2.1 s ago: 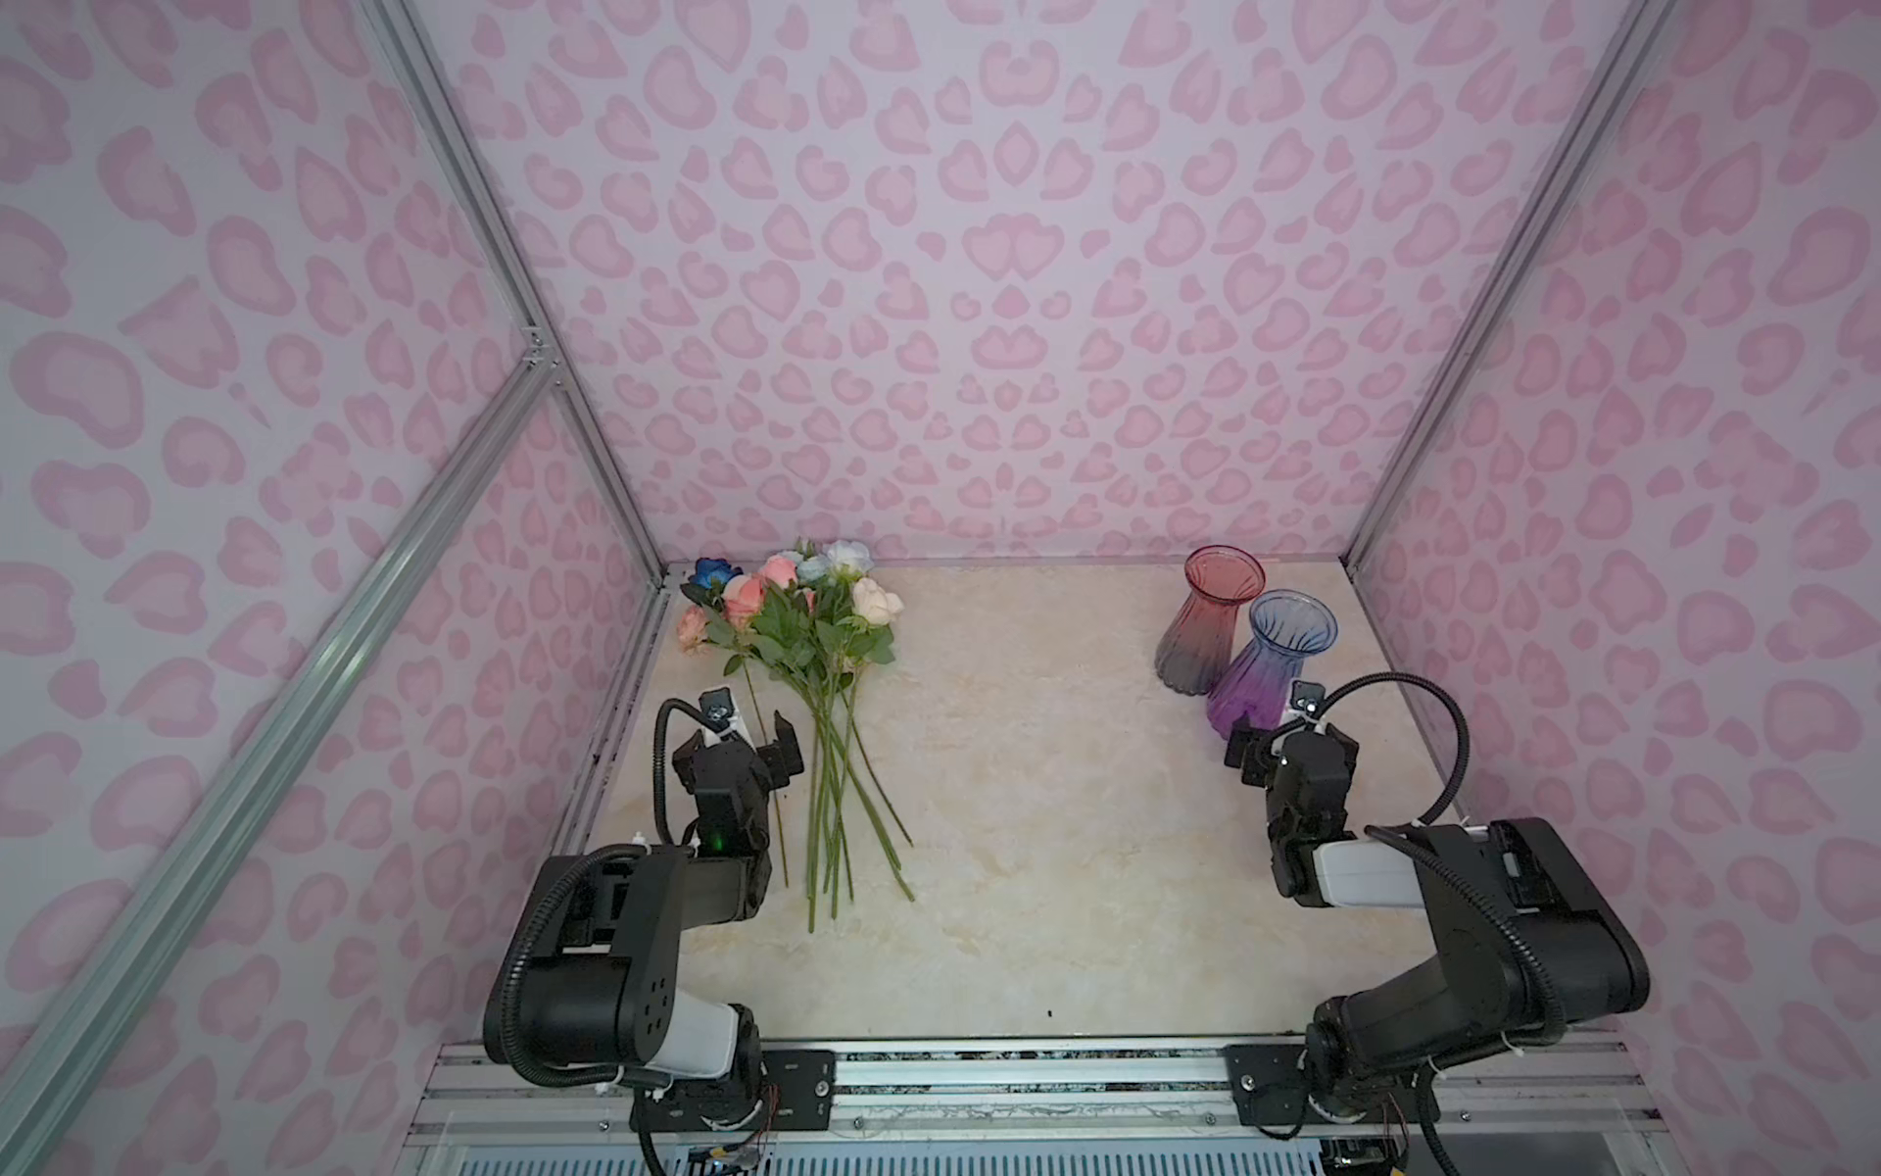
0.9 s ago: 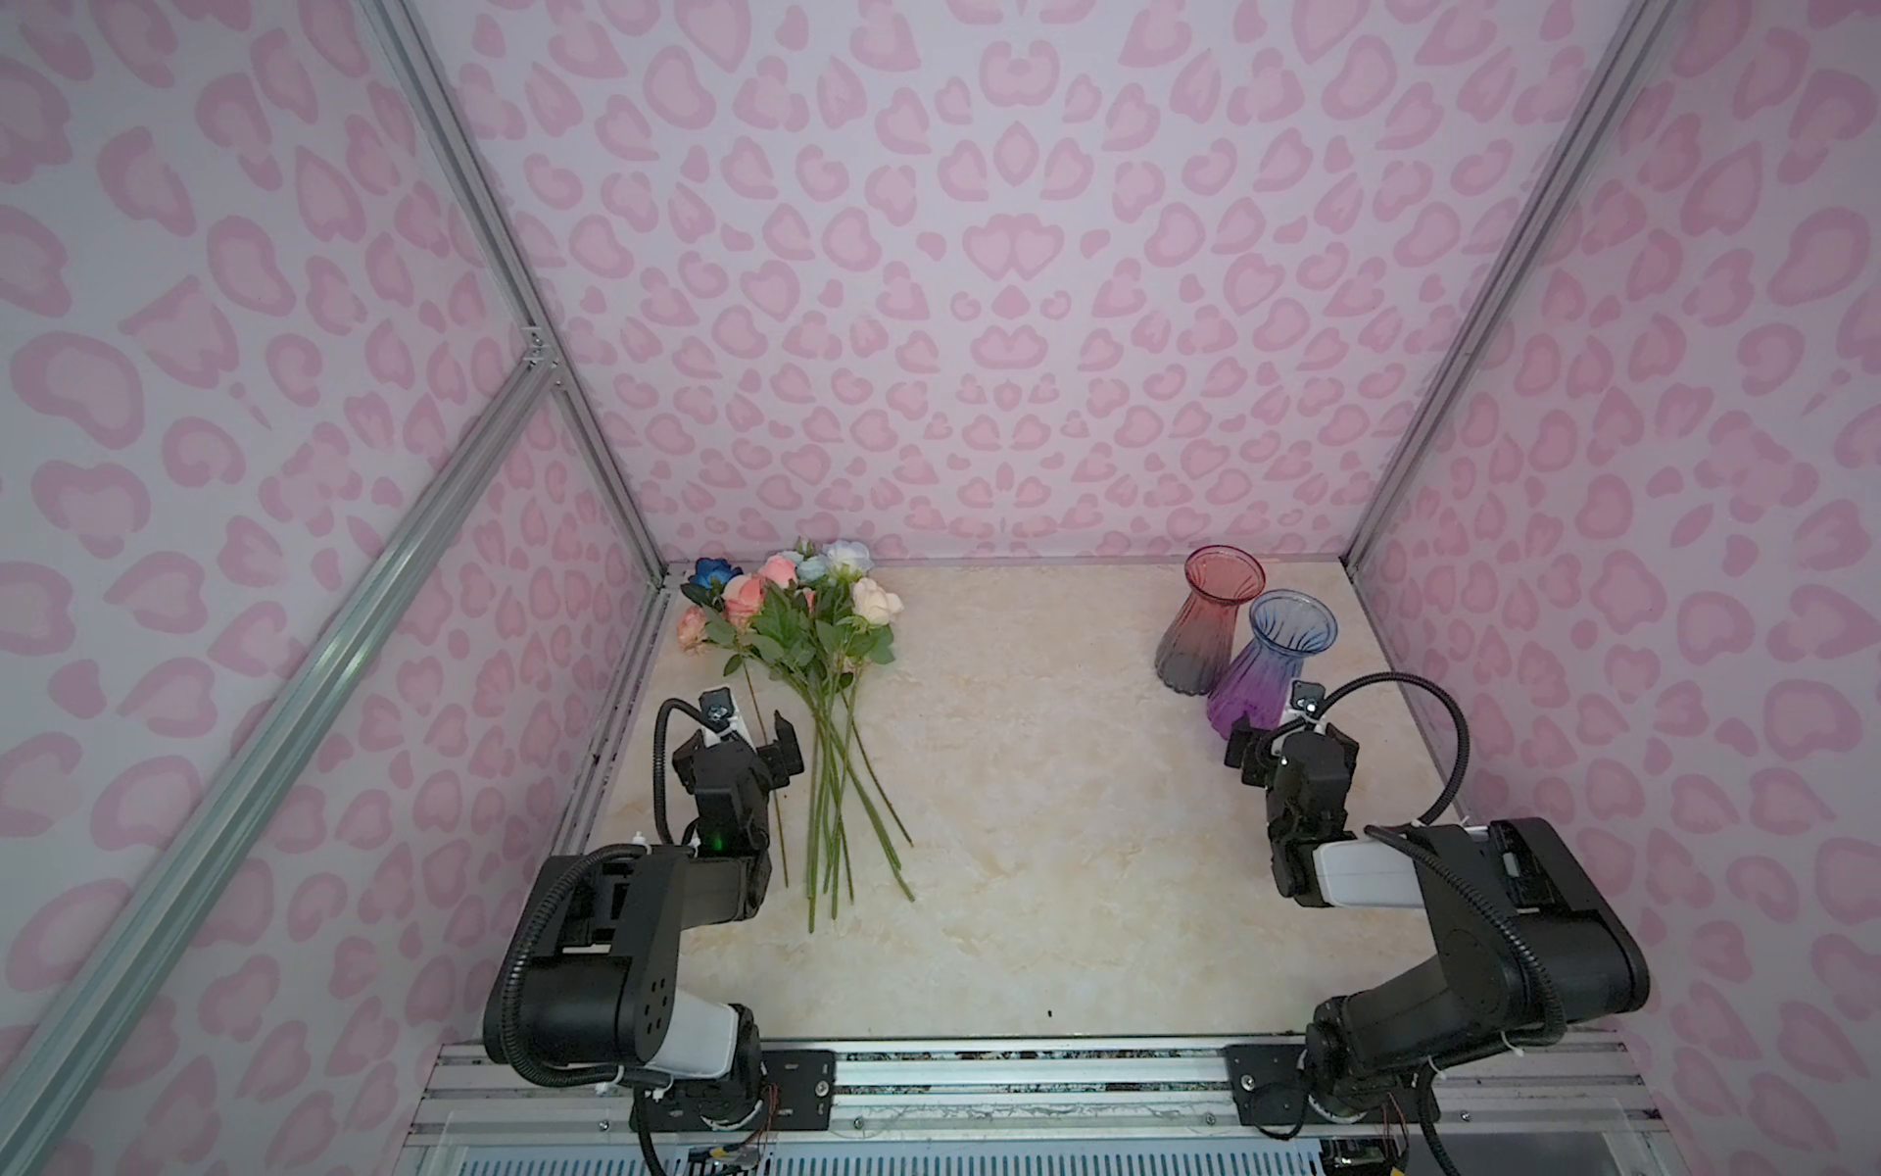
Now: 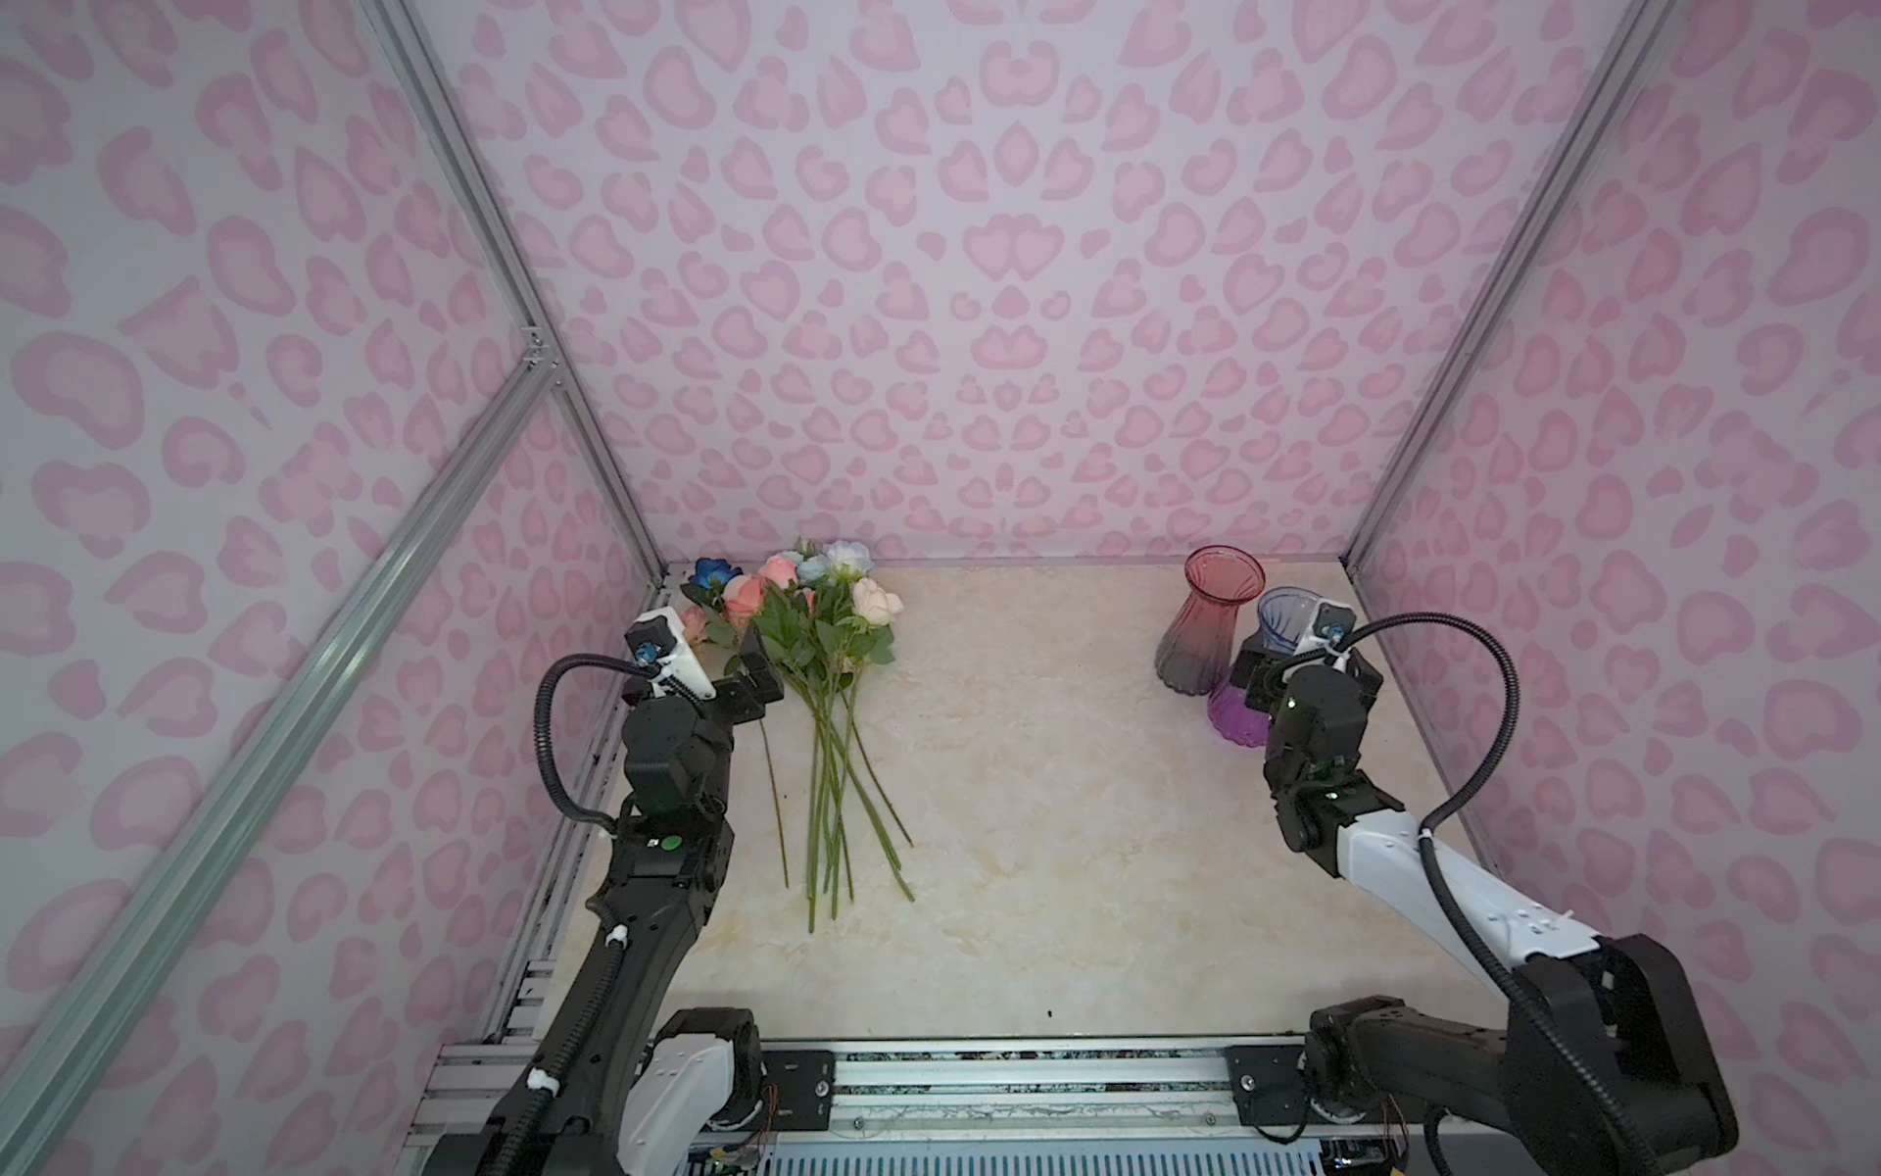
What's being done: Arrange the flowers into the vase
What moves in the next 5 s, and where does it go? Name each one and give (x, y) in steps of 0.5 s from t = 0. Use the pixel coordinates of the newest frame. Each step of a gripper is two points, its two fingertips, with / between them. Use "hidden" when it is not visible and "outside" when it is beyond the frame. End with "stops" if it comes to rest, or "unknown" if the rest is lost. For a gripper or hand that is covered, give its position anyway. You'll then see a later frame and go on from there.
blue and purple glass vase: (1270, 667) (1270, 667) (1270, 667) (1270, 667) (1267, 669) (1264, 671) (1261, 673) (1263, 673) (1269, 678) (1256, 681) (1196, 699)
robot's left gripper: (674, 645)/(755, 625) (706, 662)/(769, 640) (718, 688)/(776, 664) (757, 701)/(801, 679) (767, 704)/(809, 680) stops
robot's right gripper: (1266, 632)/(1350, 654) (1255, 666)/(1321, 688) (1276, 653)/(1338, 673) (1324, 564)/(1401, 587) (1328, 600)/(1374, 619) (1302, 633)/(1326, 645) (1301, 635)/(1308, 638) (1307, 643)/(1315, 647) (1311, 653)/(1317, 657) (1301, 659)/(1306, 663) (1238, 671)/(1243, 675)

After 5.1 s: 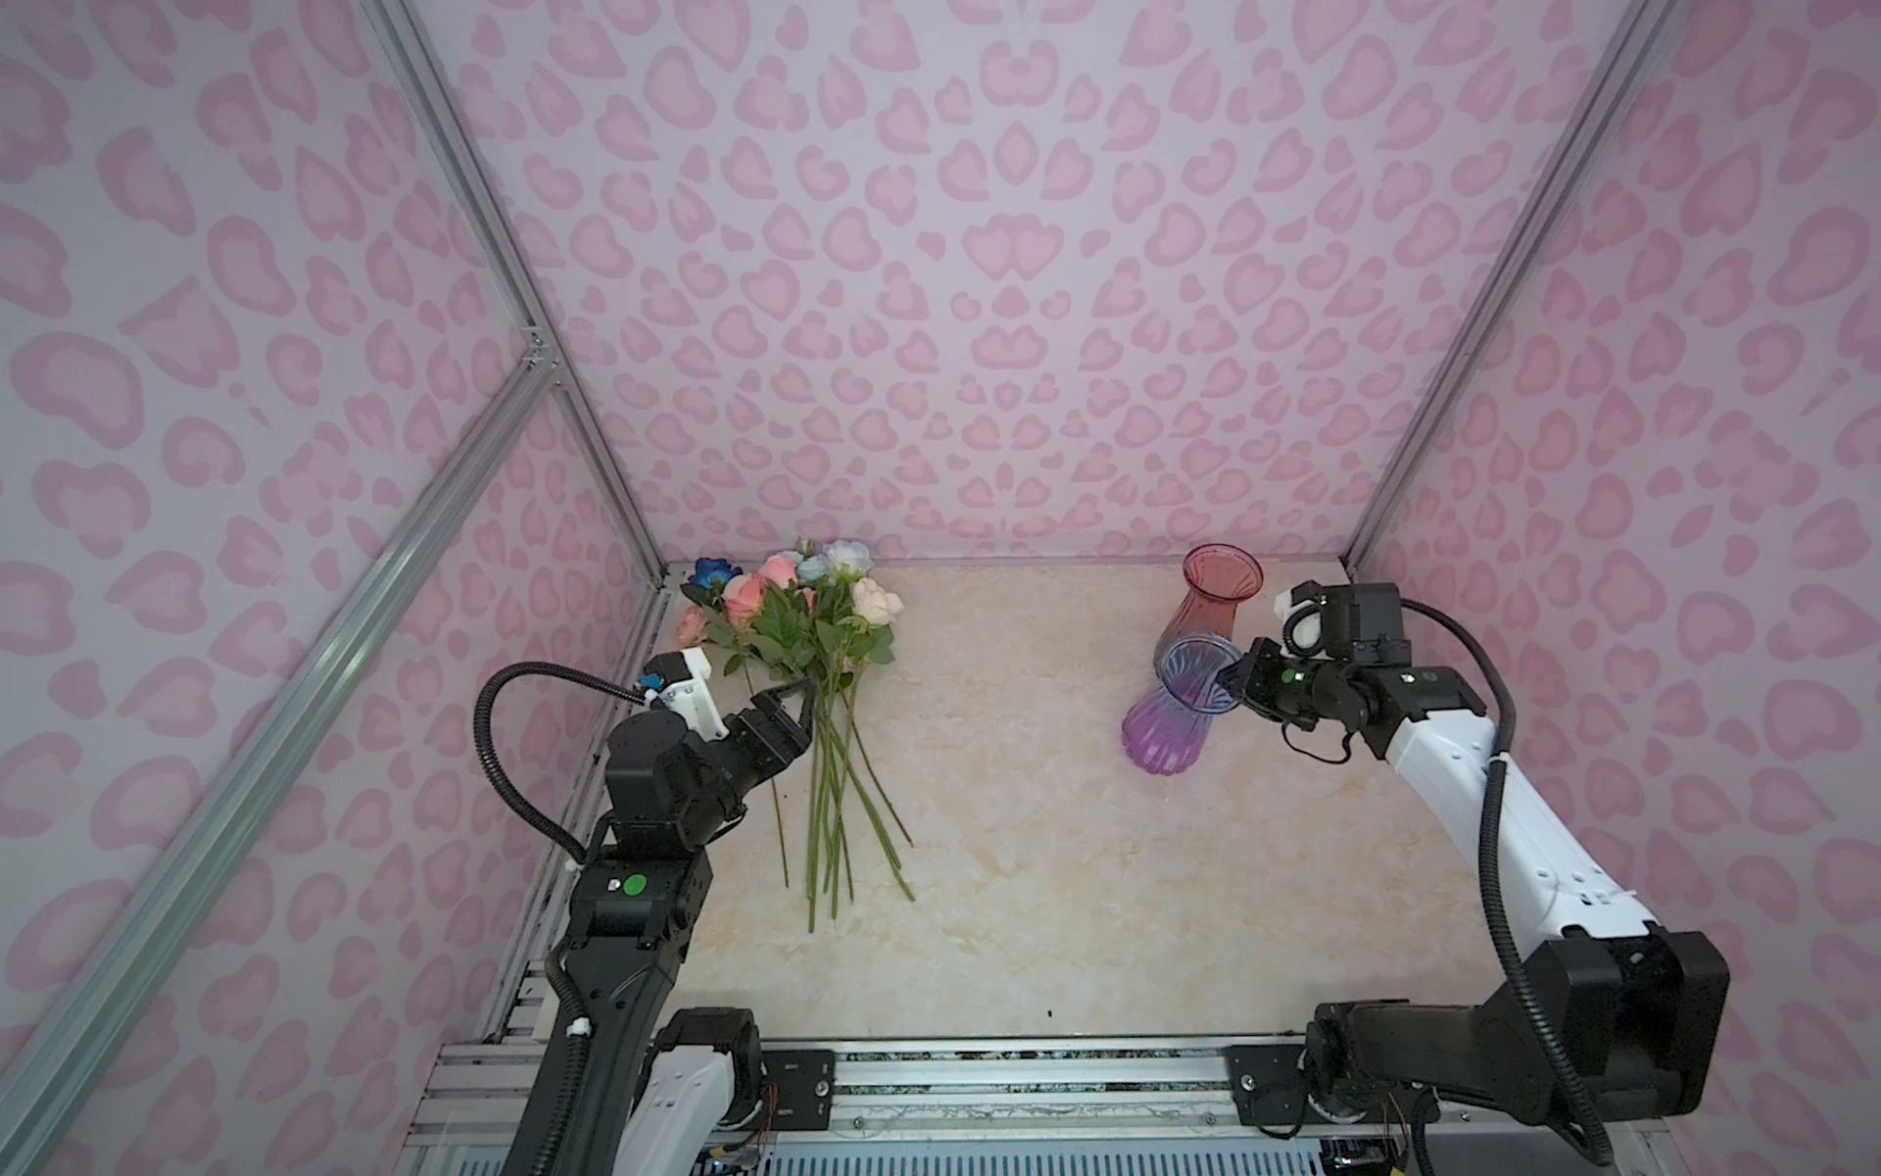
blue and purple glass vase: (1181, 703) (1081, 713) (1030, 705) (1009, 698) stops
robot's left gripper: (772, 710)/(811, 684) (770, 709)/(810, 684) (770, 710)/(809, 685) (770, 713)/(810, 687) (771, 713)/(812, 687) (769, 713)/(817, 683) (776, 689)/(807, 671) (813, 657)/(826, 652) (824, 672)/(839, 667) (834, 672)/(837, 671) (829, 648)/(832, 647)
robot's right gripper: (1218, 676)/(1223, 679) (1107, 685)/(1113, 687) (1051, 670)/(1057, 671) (1030, 660)/(1035, 661) (1019, 647)/(1032, 650) (1022, 632)/(1045, 637) (1062, 626)/(1085, 627) (1102, 666)/(1118, 662) (1114, 687)/(1129, 684) stops

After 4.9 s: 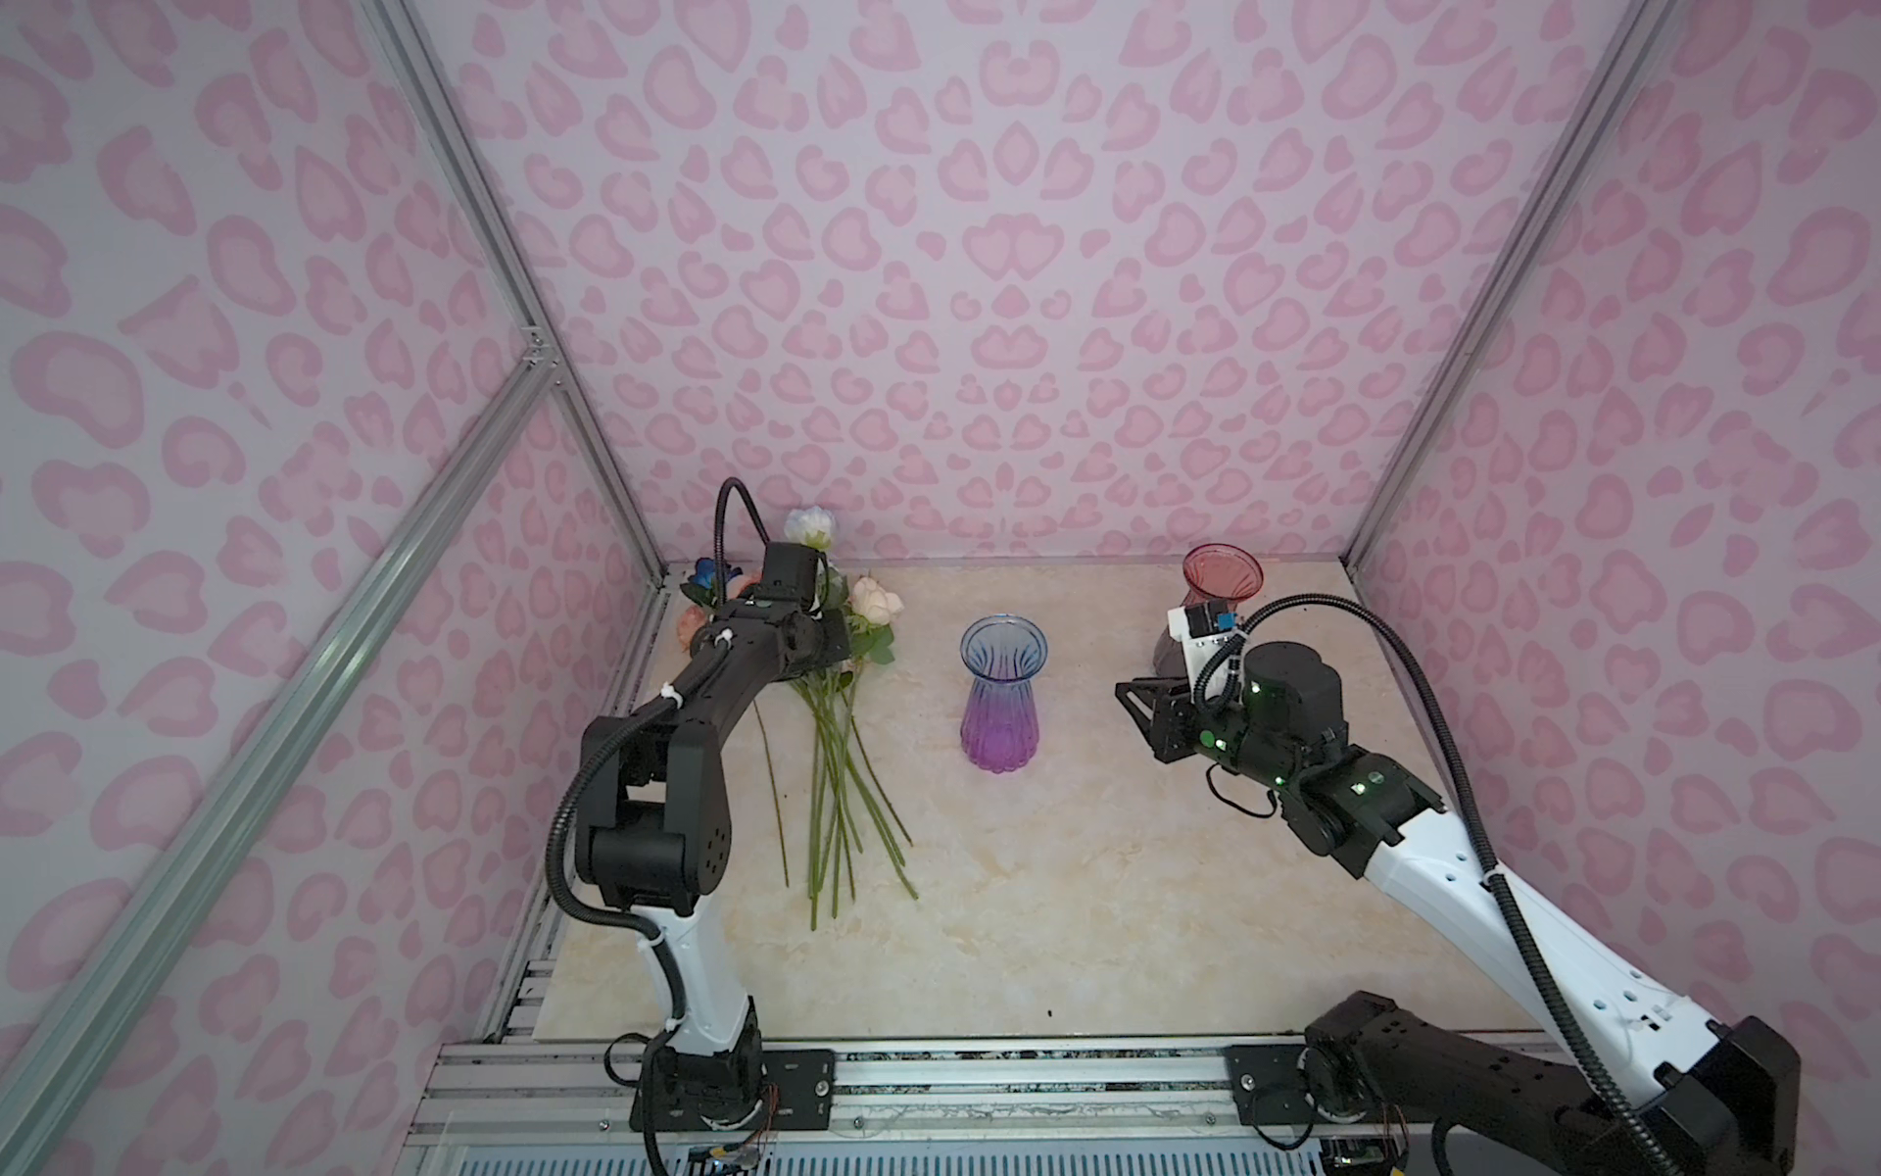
pale blue and white rose: (820, 659) (828, 627) (852, 585) (805, 459) (885, 373) (940, 453) (944, 470) (950, 534) (928, 583) (935, 590) (941, 617)
robot's left gripper: (829, 649)/(832, 648) (828, 646)/(831, 645) (856, 628)/(859, 628) (832, 513)/(836, 514) (919, 436)/(923, 437) (957, 501)/(960, 502) (956, 509)/(959, 510) (960, 566)/(965, 566) (964, 599)/(973, 600) (939, 612)/(984, 619) (919, 634)/(981, 645)

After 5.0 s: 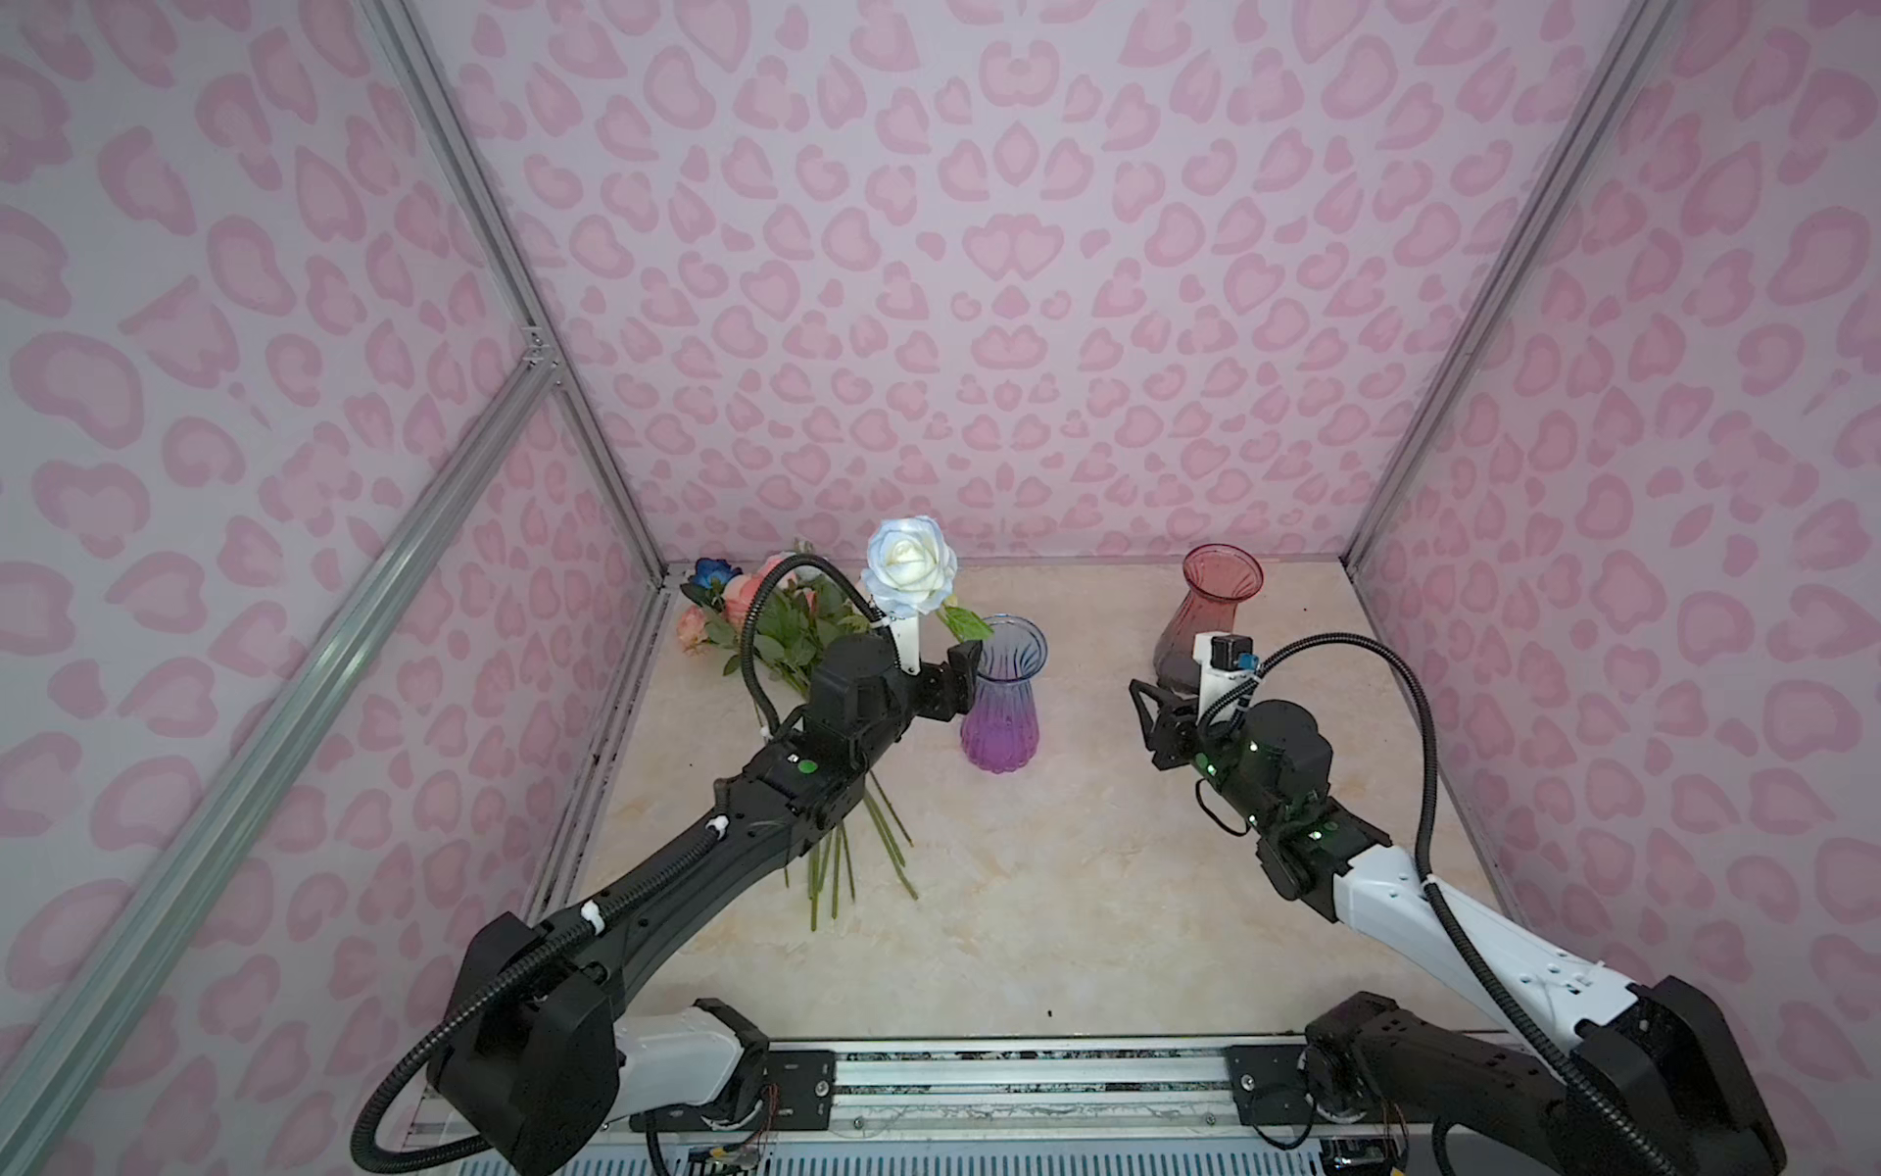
pale blue and white rose: (940, 614) (955, 650) (917, 638) stops
cream pink rose: (841, 735) (841, 735) (841, 735) (841, 735) (841, 735) (841, 735) (841, 735) (841, 735) (839, 727) (825, 694) (766, 606)
robot's left gripper: (921, 633)/(981, 643) (882, 656)/(958, 677) (847, 675)/(925, 693) (785, 712)/(863, 717) (722, 690)/(782, 665) (807, 659)/(831, 654) (826, 670)/(852, 667) (833, 682)/(844, 681) (830, 665)/(832, 665) (818, 640)/(821, 639) (752, 565)/(756, 564)

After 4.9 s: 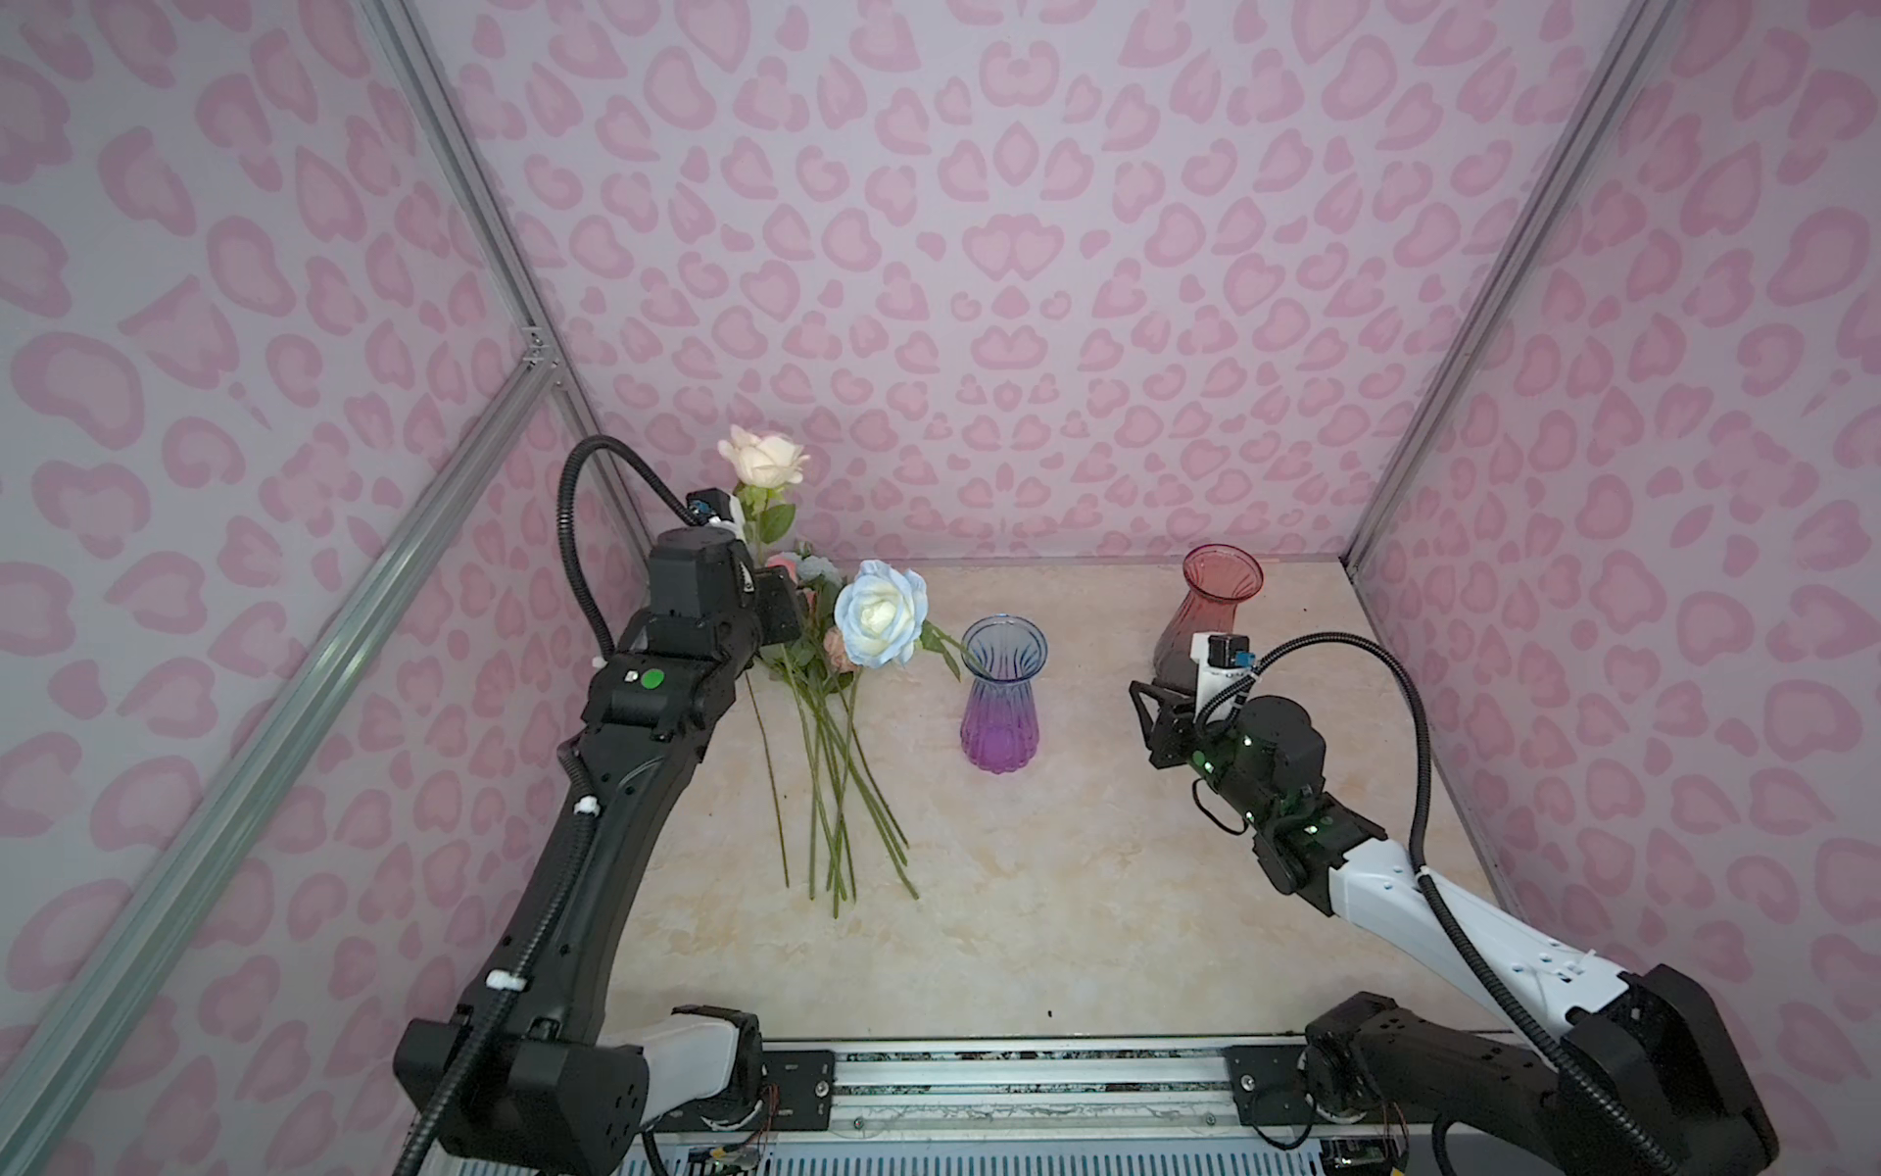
cream pink rose: (796, 638) (645, 479) (762, 595) (984, 608) (1073, 575) (1087, 579) (1088, 578) (1108, 527) (1117, 478) (1114, 434) (1094, 401)
robot's left gripper: (769, 581)/(773, 580) (648, 445)/(653, 445) (781, 571)/(785, 572) (1000, 590)/(1004, 593) (1083, 542)/(1087, 545) (1095, 546)/(1099, 548) (1077, 550)/(1114, 576) (974, 540)/(1062, 602) (820, 583)/(918, 625) (740, 691)/(825, 681) (753, 723)/(831, 707)
robot's right gripper: (1132, 685)/(1151, 683) (1124, 646)/(1147, 638) (1115, 654)/(1138, 640) (1132, 659)/(1153, 638) (1108, 647)/(1124, 616) (1057, 627)/(1062, 617) (1057, 622)/(1058, 621) (1078, 583)/(1079, 582) (1102, 517)/(1104, 517) (1098, 478)/(1099, 478) (1086, 424)/(1088, 423)

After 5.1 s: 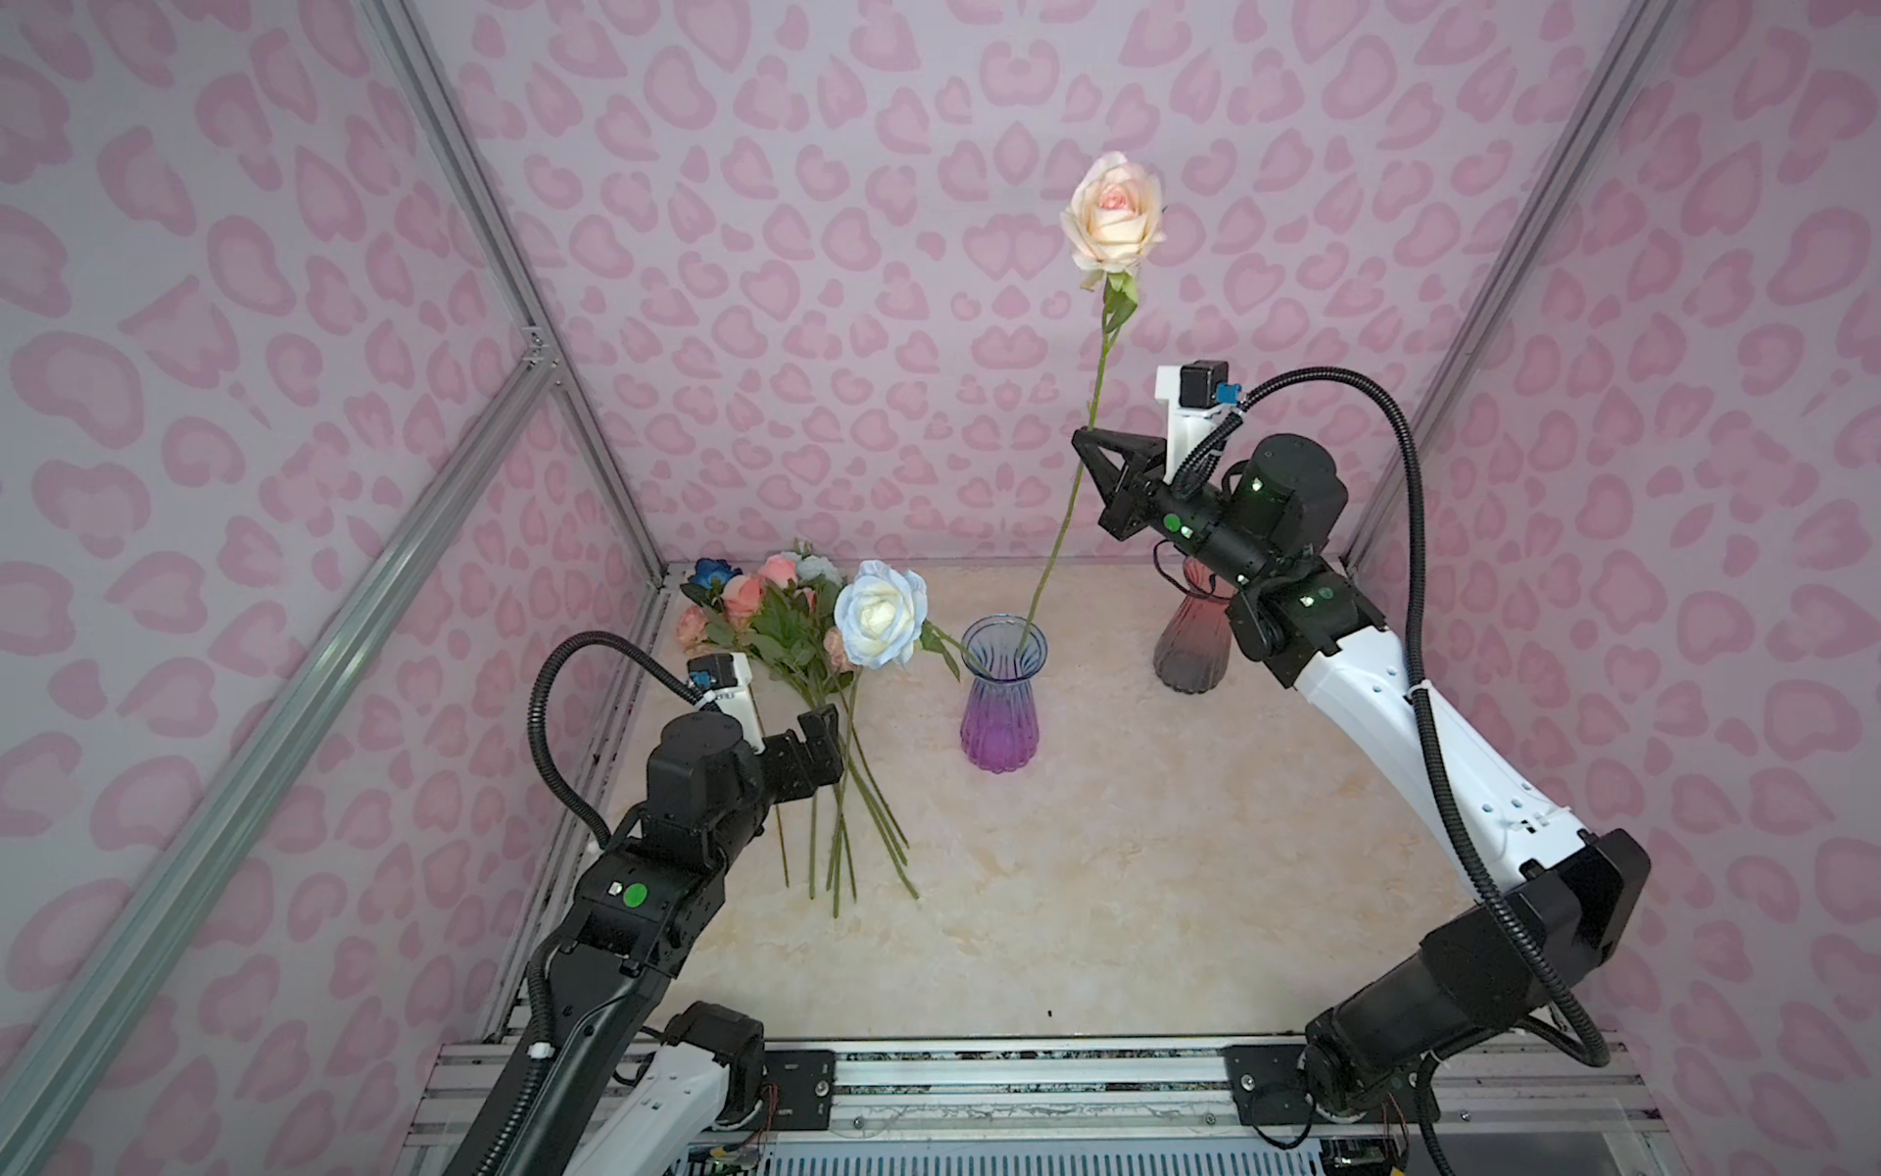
cream pink rose: (1090, 394) (1035, 514) (1023, 559) stops
small peach flower: (841, 753) (841, 753) (841, 753) (841, 753) (841, 753) (841, 753) (841, 753) (841, 753) (842, 751) (852, 736) (858, 703)
robot's left gripper: (756, 726)/(833, 710) (767, 727)/(842, 712) (777, 723)/(851, 708) (785, 719)/(858, 703) (785, 714)/(860, 694) (768, 700)/(796, 686) (838, 675)/(866, 666) (845, 687)/(871, 685) (854, 693)/(860, 693) (852, 678)/(855, 678) (856, 661)/(859, 660)
robot's right gripper: (1078, 435)/(1079, 435) (1032, 567)/(1033, 566) (1015, 610)/(1018, 609) (1014, 608)/(1029, 603) (1022, 607)/(1040, 600) (1073, 621)/(1092, 613) (1120, 669)/(1140, 664) stops

